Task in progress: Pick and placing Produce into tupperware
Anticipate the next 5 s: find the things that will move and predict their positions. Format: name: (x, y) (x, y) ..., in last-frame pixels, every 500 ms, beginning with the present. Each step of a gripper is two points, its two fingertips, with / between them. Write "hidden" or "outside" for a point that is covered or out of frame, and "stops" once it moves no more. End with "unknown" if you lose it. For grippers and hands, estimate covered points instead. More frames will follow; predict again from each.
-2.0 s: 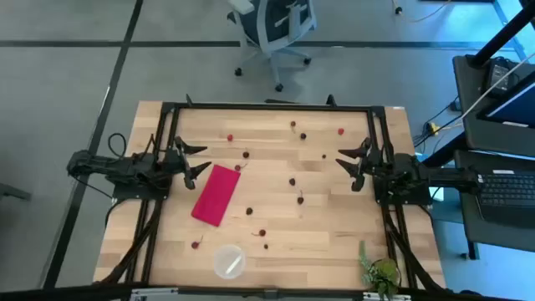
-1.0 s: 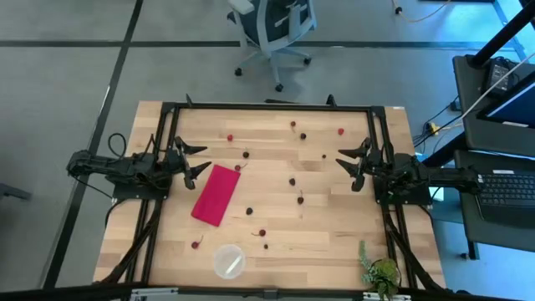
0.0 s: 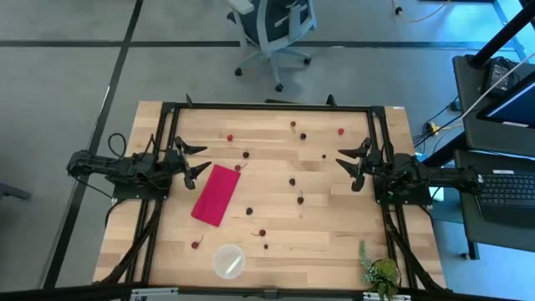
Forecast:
robot's right gripper: (336, 159)/(338, 151) (336, 159)/(338, 151) (341, 154)/(343, 146) (339, 163)/(339, 155) (308, 193)/(306, 184) (296, 209)/(294, 200) (295, 209)/(294, 199) (296, 208)/(296, 194) stops

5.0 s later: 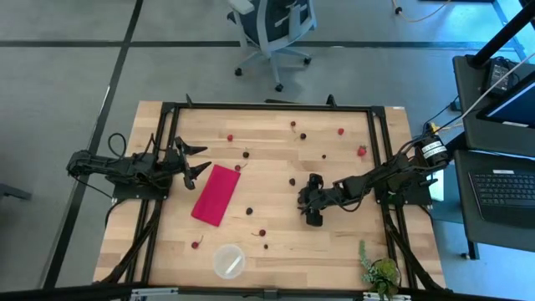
small dark blueberry: (266, 246) (266, 246) (266, 246) (266, 246) (266, 246) (265, 246) (265, 247) (265, 246) (262, 244) (250, 243) (242, 251)
robot's right gripper: (298, 207)/(299, 194) (288, 211)/(288, 196) (277, 241)/(273, 226) (269, 262)/(262, 248) (267, 255)/(262, 241) (267, 253)/(263, 243) (265, 249)/(262, 241) (264, 246)/(263, 242) (261, 245)/(260, 243) (249, 242)/(248, 240) (237, 259)/(236, 257)

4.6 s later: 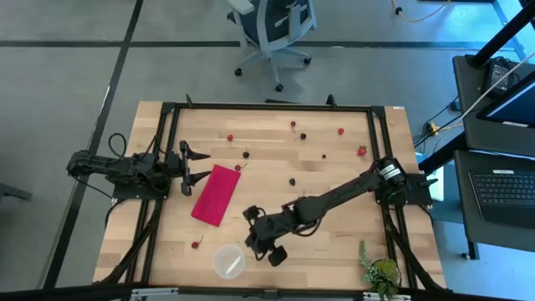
small dark blueberry: (247, 243) (240, 253) (236, 258) (237, 258) (237, 257) (235, 257) (224, 267) stops
robot's left gripper: (211, 157)/(212, 171) (211, 157)/(212, 171) (211, 157)/(212, 171) (211, 157)/(212, 171) (211, 157)/(212, 171) (211, 157)/(212, 171) (211, 157)/(212, 171) (212, 164)/(211, 179) (210, 168)/(206, 183) (214, 171)/(211, 188) (203, 202)/(205, 216)
robot's right gripper: (247, 247)/(246, 245) (237, 259)/(236, 257) (237, 260)/(236, 258) (238, 260)/(236, 257) (237, 260)/(235, 257) (237, 261)/(233, 256) (239, 256)/(233, 246) (266, 234)/(261, 223) (289, 211)/(287, 199) (288, 189)/(288, 178) (288, 184)/(288, 173)

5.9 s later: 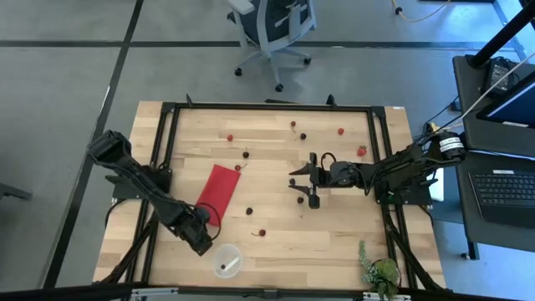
clear round tupperware: (227, 262) (227, 262) (225, 262) (225, 263) (227, 269) (229, 275) stops
small dark blueberry: (223, 267) (223, 267) (224, 265) (227, 263) (229, 268) (231, 273) stops
robot's left gripper: (192, 235)/(201, 244) (197, 235)/(206, 245) (195, 237)/(205, 247) (196, 236)/(205, 246) (196, 229)/(205, 240) (198, 227)/(206, 238) (196, 232)/(204, 243) (195, 237)/(203, 248) (197, 241)/(202, 248) (199, 243)/(201, 245) (202, 239)/(202, 239)

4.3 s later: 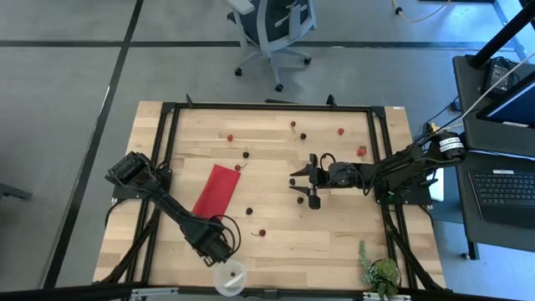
robot's left gripper: (198, 242)/(201, 247) (201, 243)/(201, 243) (207, 231)/(207, 231) (232, 256)/(232, 257) (238, 274)/(238, 274) (238, 276)/(238, 276) (238, 276)/(238, 276) (237, 276)/(237, 276) (238, 272)/(236, 279) (229, 268)/(227, 276) (232, 252)/(231, 259)

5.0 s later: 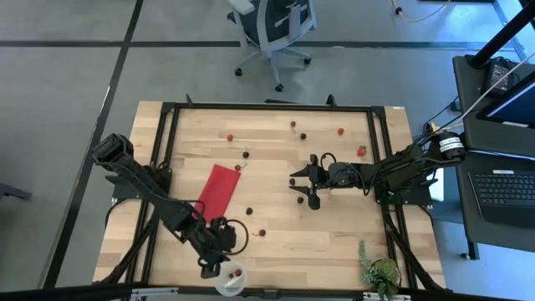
clear round tupperware: (230, 278) (230, 278) (230, 278) (230, 278) (230, 278) (230, 278) (230, 278) (232, 275) (232, 256) (244, 224) (260, 190)
small dark blueberry: (231, 276) (231, 276) (231, 276) (231, 276) hidden hidden hidden hidden hidden hidden (262, 186)
red cherry with stem: (238, 273) (238, 273) (238, 273) (238, 273) (238, 273) hidden hidden hidden (237, 253) hidden hidden
robot's left gripper: (232, 252)/(231, 259) (232, 250)/(231, 261) (233, 247)/(232, 261) (232, 248)/(231, 262) (230, 255)/(230, 269) (228, 249)/(229, 263) (229, 252)/(231, 266) (230, 255)/(231, 260) (230, 247)/(230, 247) (251, 188)/(251, 188) (262, 167)/(262, 167)

